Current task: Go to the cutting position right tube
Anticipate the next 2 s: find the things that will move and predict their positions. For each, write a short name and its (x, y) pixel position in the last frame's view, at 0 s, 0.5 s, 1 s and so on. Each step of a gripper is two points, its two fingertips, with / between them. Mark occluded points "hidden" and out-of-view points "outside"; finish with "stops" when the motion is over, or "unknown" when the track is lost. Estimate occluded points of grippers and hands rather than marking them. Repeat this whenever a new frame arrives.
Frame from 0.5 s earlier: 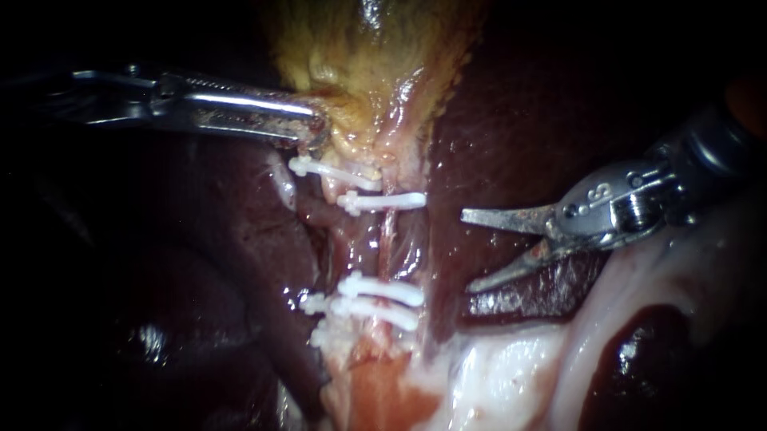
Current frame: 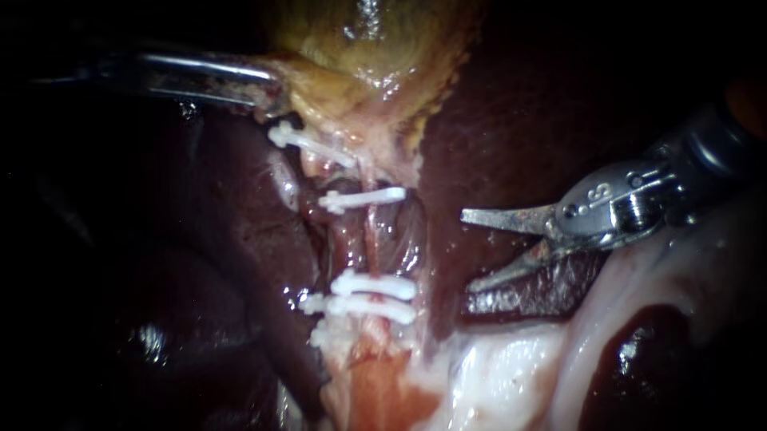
yellow-green gallbladder: (369, 60) (357, 59) (345, 57) stops
thin red tube with white clips: (373, 243) (361, 238) (349, 233) (347, 233) (342, 233)
left gripper: (291, 81)/(284, 105) (264, 81)/(258, 102) (237, 80)/(231, 99) stops
right gripper: (461, 215)/(467, 289) (423, 204)/(425, 276) (385, 192)/(383, 263) (329, 200)/(330, 252) (285, 203)/(288, 253)

